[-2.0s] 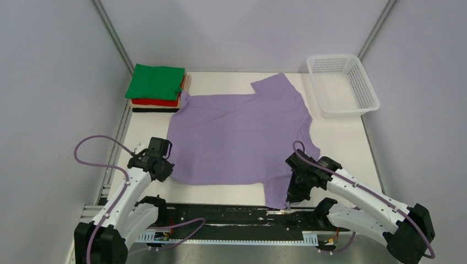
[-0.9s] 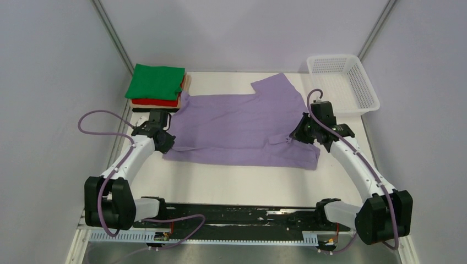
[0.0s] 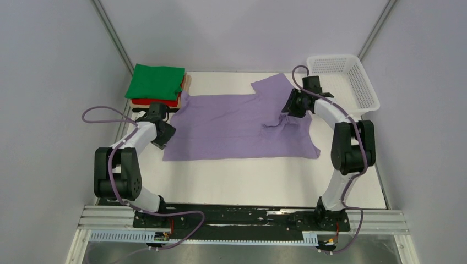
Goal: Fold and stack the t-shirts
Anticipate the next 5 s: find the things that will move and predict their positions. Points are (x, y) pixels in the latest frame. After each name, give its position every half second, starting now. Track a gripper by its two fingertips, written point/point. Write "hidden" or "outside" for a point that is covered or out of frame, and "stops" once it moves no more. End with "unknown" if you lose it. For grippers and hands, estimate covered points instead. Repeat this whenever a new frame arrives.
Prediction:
purple t-shirt: (244, 123) (244, 123) (244, 125) (247, 142) (252, 155) stops
robot's left gripper: (164, 146)/(172, 134) (169, 135)/(180, 120) (187, 141)/(201, 128) (190, 159)/(204, 148) (189, 178)/(205, 166) (183, 151)/(200, 140) (171, 125)/(186, 116) (176, 123)/(187, 117) (180, 124)/(188, 121) stops
robot's right gripper: (284, 111)/(290, 114) (278, 111)/(296, 118) (275, 130)/(291, 139) (283, 151)/(299, 164) (290, 162)/(307, 176) (289, 147)/(307, 157) stops

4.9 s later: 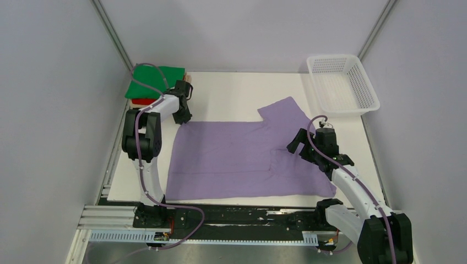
purple t-shirt: (252, 155) (252, 155) (252, 155) (252, 155) (252, 155) (252, 155) (252, 156) (251, 160) (249, 166) stops
robot's left gripper: (180, 123)/(185, 122) (183, 122)/(183, 122) (183, 122)/(183, 122) (184, 122)/(184, 122) (184, 122)/(184, 122) (184, 123)/(184, 123) (185, 124)/(185, 124) (184, 132)/(184, 132) (181, 142)/(181, 142) (179, 154)/(179, 154) (177, 144)/(177, 144)
robot's right gripper: (288, 146)/(306, 155) (288, 147)/(306, 155) (290, 114)/(309, 123) (283, 91)/(298, 95) (283, 95)/(292, 96) (288, 100)/(290, 100) (289, 103)/(290, 103) (292, 116)/(293, 116) (303, 133)/(304, 133) (309, 150)/(310, 150) (312, 160)/(313, 160)

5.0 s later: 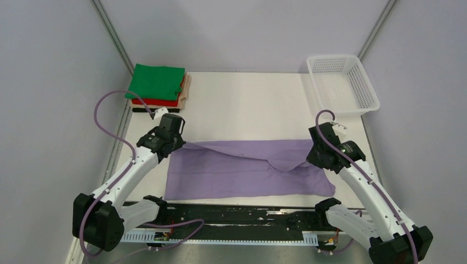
robot's left gripper: (177, 142)/(177, 142) (167, 158)/(178, 152) (171, 150)/(189, 140) (189, 152)/(207, 145) (169, 168)/(188, 159) (171, 170)/(182, 161) (175, 171)/(181, 160) (178, 169)/(182, 161) (177, 157)/(177, 157) (181, 132)/(181, 132) (173, 143)/(173, 143)
robot's right gripper: (312, 160)/(313, 160) (314, 169)/(316, 171) (298, 161)/(319, 173) (276, 152)/(293, 162) (279, 158)/(296, 169) (281, 161)/(299, 171) stops

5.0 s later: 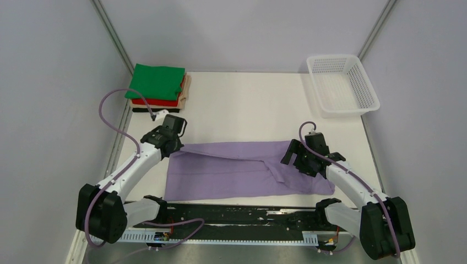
purple t-shirt: (249, 170) (249, 171) (249, 171) (246, 162) (250, 149) (258, 137) stops
robot's left gripper: (172, 146)/(172, 146) (157, 166)/(175, 155) (193, 156)/(209, 147) (195, 163)/(211, 156) (219, 177)/(234, 174) (239, 183)/(256, 186) (222, 180)/(240, 185) (223, 190)/(233, 194) (225, 189)/(230, 191) (226, 191)/(226, 191) (219, 196)/(219, 196)
robot's right gripper: (282, 162)/(300, 170) (281, 161)/(300, 170) (279, 158)/(296, 168) (277, 142)/(293, 154) (259, 94)/(274, 102) (252, 83)/(265, 89) (275, 88)/(293, 95) (272, 161)/(291, 169) (266, 180)/(284, 186) (268, 198)/(281, 203) (271, 205)/(272, 205)

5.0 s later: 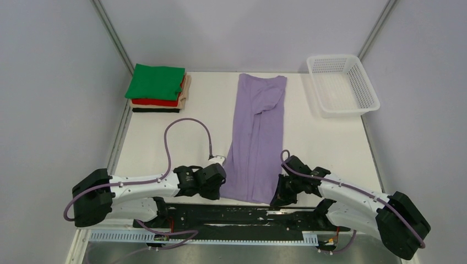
purple t-shirt: (257, 140) (256, 143) (258, 129) (258, 123) (259, 119) (259, 118) (259, 118) (259, 118) (259, 118) (258, 119) (249, 127)
robot's left gripper: (219, 195)/(219, 195) (222, 195)/(222, 195) (231, 160)/(231, 160) (233, 133)/(233, 133) (237, 117)/(237, 117) (234, 112)/(240, 112) (222, 113)/(240, 113) (221, 148)/(233, 147) (230, 150)/(235, 149) (232, 152)/(232, 152) (222, 145)/(222, 145)
robot's right gripper: (271, 205)/(272, 205) (269, 205)/(269, 205) (268, 178)/(268, 178) (274, 146)/(274, 146) (279, 131)/(279, 131) (278, 123)/(280, 125) (275, 122)/(290, 131) (276, 152)/(287, 159) (279, 157)/(282, 159) (280, 155)/(280, 155) (275, 151)/(275, 151)

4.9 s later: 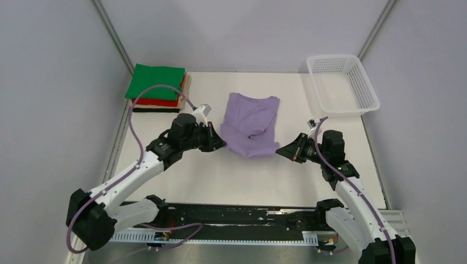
purple t-shirt: (250, 125) (239, 138) (236, 138) (236, 134) (239, 130) (240, 130) (239, 131) (239, 146) (239, 158) (239, 160) (236, 152)
robot's left gripper: (226, 144)/(226, 144) (209, 146)/(209, 146) (206, 131)/(206, 131) (210, 109)/(210, 109) (218, 102)/(218, 102) (214, 97)/(229, 91) (227, 108)/(241, 103) (221, 121)/(236, 116) (208, 135)/(226, 130) (201, 162)/(219, 157) (222, 151)/(222, 151)
robot's right gripper: (276, 151)/(276, 151) (272, 146)/(272, 146) (267, 135)/(268, 135) (270, 117)/(271, 117) (272, 110)/(272, 110) (269, 95)/(279, 104) (256, 105)/(266, 113) (252, 119)/(264, 127) (260, 120)/(276, 126) (280, 140)/(298, 147) (284, 140)/(303, 147)

